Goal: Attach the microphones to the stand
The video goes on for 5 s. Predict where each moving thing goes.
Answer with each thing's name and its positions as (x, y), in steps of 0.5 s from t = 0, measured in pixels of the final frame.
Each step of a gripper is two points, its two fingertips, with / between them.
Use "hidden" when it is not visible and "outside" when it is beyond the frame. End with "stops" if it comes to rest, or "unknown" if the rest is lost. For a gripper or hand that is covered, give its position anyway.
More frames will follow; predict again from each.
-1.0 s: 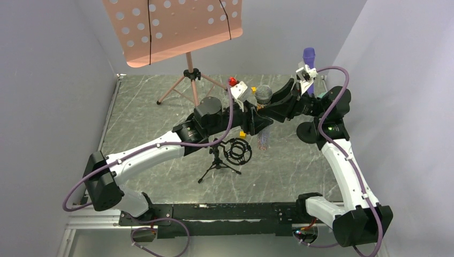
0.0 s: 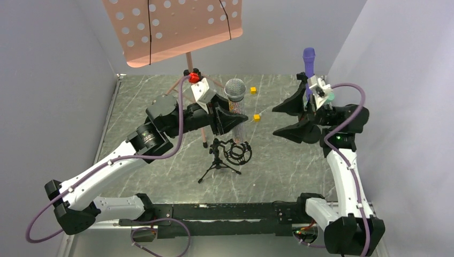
glittery microphone with silver mesh head: (236, 109) (244, 121) (246, 124) (243, 127) (243, 131) (245, 132) (244, 135) (245, 136) (247, 141) (243, 143) (239, 144)
robot's left gripper: (243, 107)/(248, 116) (250, 120)/(253, 128) (252, 122)/(255, 131) (248, 126)/(251, 135) (248, 130)/(250, 140) (251, 131)/(252, 141) (250, 133)/(252, 143) (250, 133)/(252, 143) (247, 142)/(249, 151) (244, 143)/(246, 152) (235, 139)/(241, 156)
robot's right gripper: (274, 131)/(273, 109) (270, 139)/(272, 121) stops

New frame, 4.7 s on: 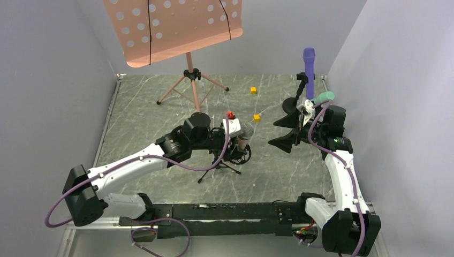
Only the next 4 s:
robot's left gripper: (242, 140)/(246, 153) (233, 138)/(239, 157) (239, 134)/(244, 153) (244, 136)/(246, 144) (244, 137)/(246, 146) (240, 143)/(242, 151) (227, 133)/(237, 153) (160, 122)/(178, 127) (144, 127)/(164, 129)
robot's right gripper: (269, 141)/(274, 123) (269, 141)/(273, 124) (269, 142)/(274, 124) (269, 142)/(274, 124) (269, 142)/(274, 125) (269, 142)/(274, 125) (269, 142)/(274, 126) (280, 136)/(294, 121) (318, 104)/(342, 112)

